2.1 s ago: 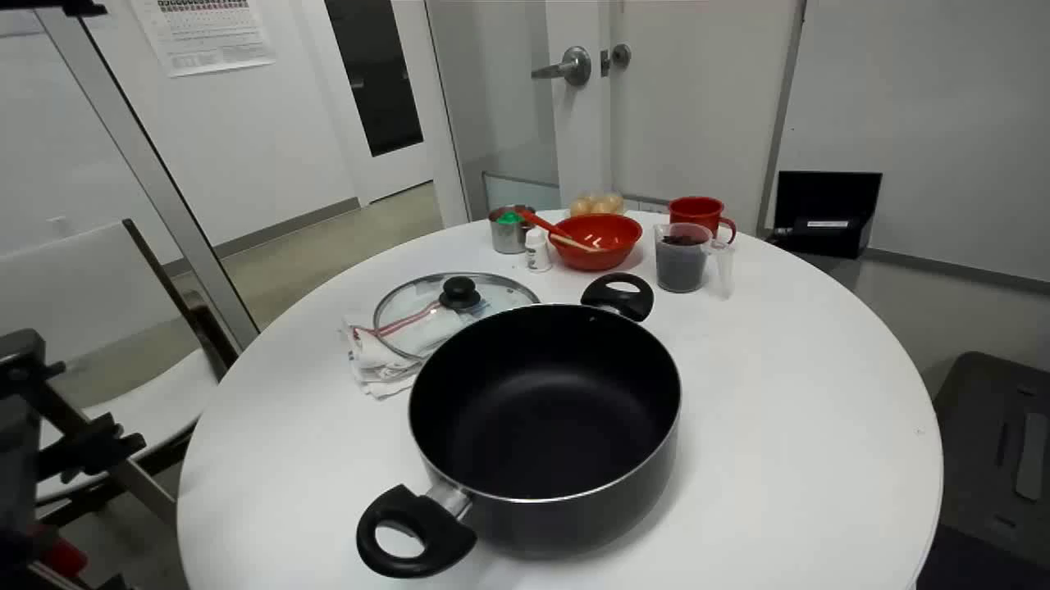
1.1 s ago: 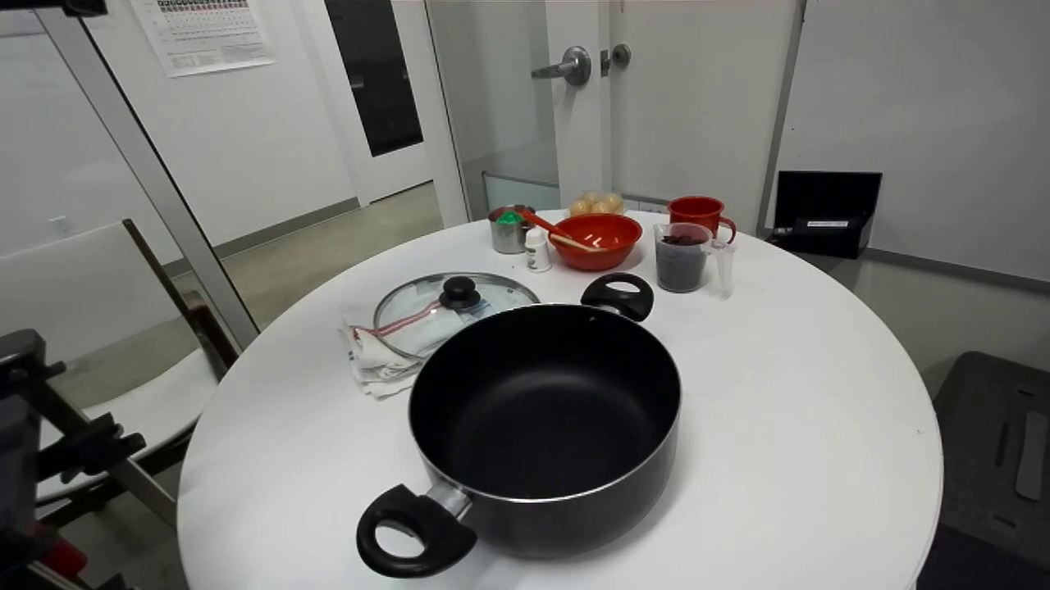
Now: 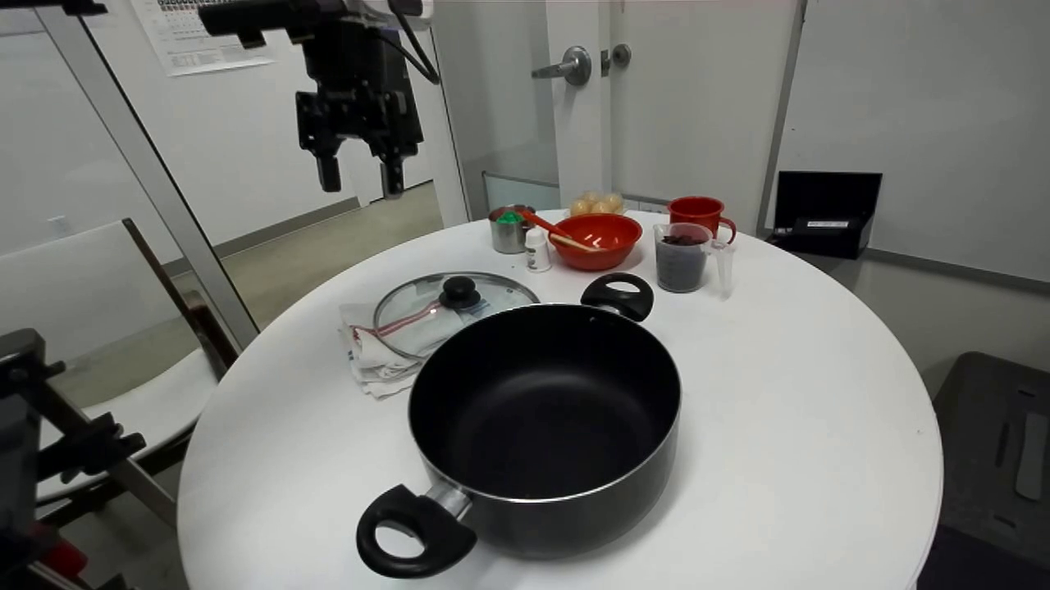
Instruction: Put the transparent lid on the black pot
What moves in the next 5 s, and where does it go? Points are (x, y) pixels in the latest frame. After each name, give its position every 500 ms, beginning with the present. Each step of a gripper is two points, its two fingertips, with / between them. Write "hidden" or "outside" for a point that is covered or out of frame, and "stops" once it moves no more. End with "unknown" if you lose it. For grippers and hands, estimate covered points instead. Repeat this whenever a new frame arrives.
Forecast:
transparent glass lid with black knob: (458, 315) (458, 315) (458, 315) (458, 315) (458, 315) (459, 315) (461, 313) (454, 302) (440, 279) (441, 257) (462, 266)
gripper: (391, 197)/(335, 191) (434, 250)/(378, 240) (455, 281)/(401, 270) (466, 295)/(413, 283) (480, 299)/(428, 287) (486, 301)/(439, 290) (480, 296)/(452, 290) (475, 289)/(448, 283) (454, 259)/(426, 254) (456, 228)/(428, 225) (476, 229)/(450, 224)

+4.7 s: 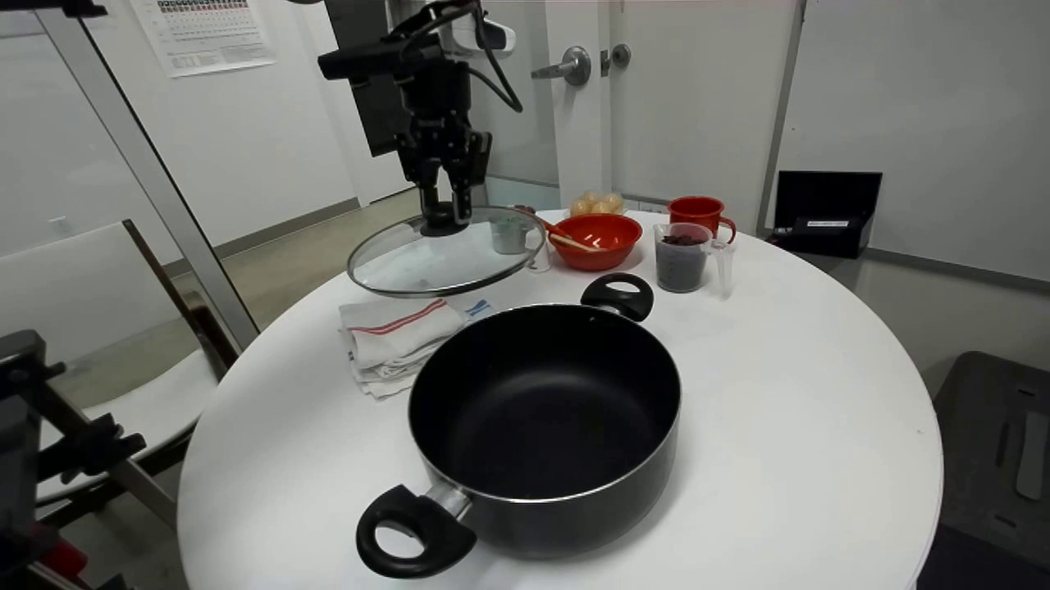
transparent glass lid with black knob: (446, 251) (470, 274) (501, 302) (521, 330) (523, 358) (520, 383) (529, 387) (531, 387) (536, 388) (540, 391) (541, 396)
gripper: (462, 223)/(435, 219) (483, 241)/(458, 233) (514, 278)/(495, 259) (535, 303)/(519, 278) (533, 330)/(522, 301) (526, 358)/(519, 324) (531, 362)/(525, 328) (534, 360)/(528, 326) (537, 361)/(533, 327) (541, 364)/(537, 330) (541, 369)/(537, 336)

